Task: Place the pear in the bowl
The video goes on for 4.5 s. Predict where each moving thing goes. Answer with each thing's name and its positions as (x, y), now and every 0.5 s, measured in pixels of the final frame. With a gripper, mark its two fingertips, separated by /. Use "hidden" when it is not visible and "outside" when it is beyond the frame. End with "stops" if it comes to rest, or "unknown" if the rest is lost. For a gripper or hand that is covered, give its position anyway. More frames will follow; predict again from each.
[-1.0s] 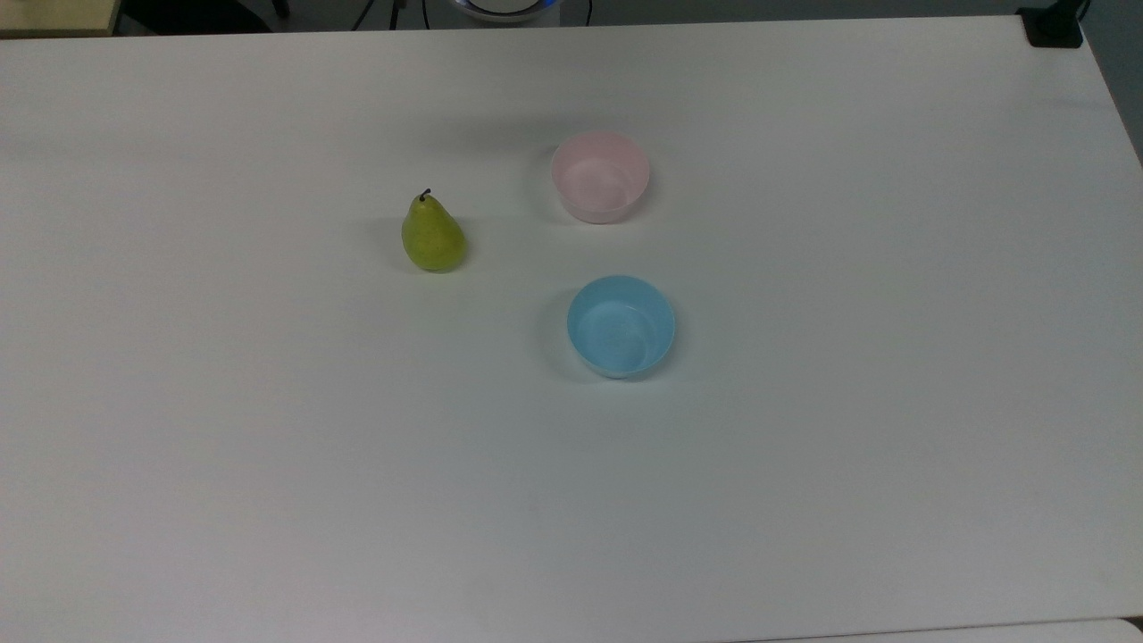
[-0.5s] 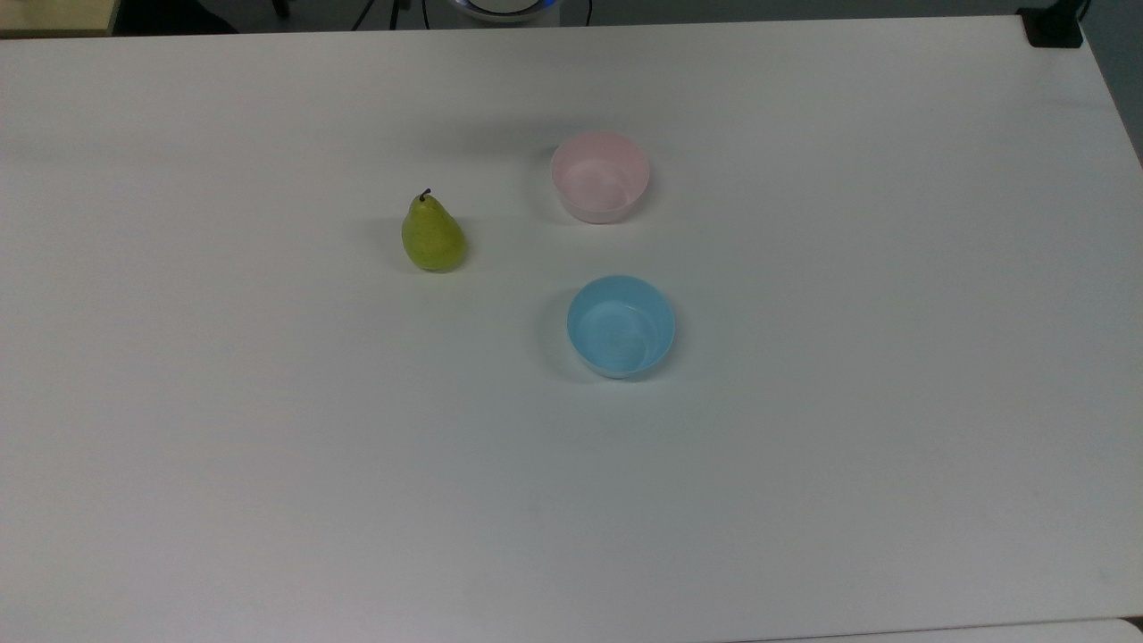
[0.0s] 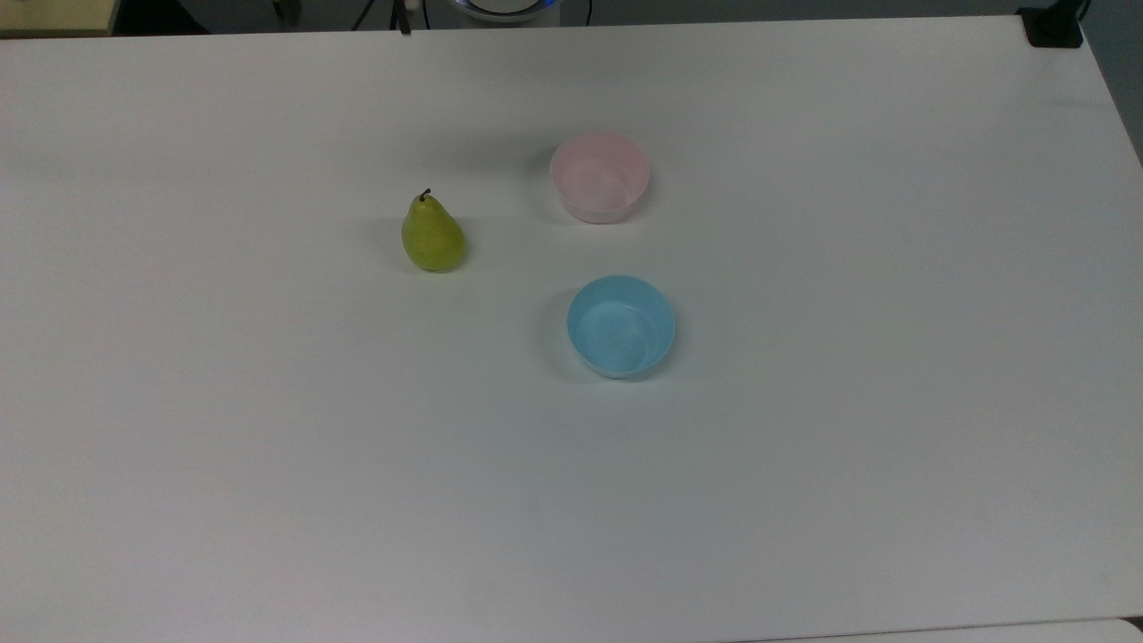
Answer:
green pear: (432, 236) (432, 236) (432, 236) (432, 236) (433, 235) (437, 218) (488, 188) (586, 157) (603, 171) (605, 175)
gripper: (307, 21)/(407, 31) (418, 165)/(509, 164) (425, 208)/(507, 196) (406, 230)/(482, 216) (410, 245)/(477, 231) (415, 240)/(467, 229) (472, 193)/(525, 177) (579, 168)/(626, 148) (585, 178)/(635, 155) (583, 176)/(649, 150)

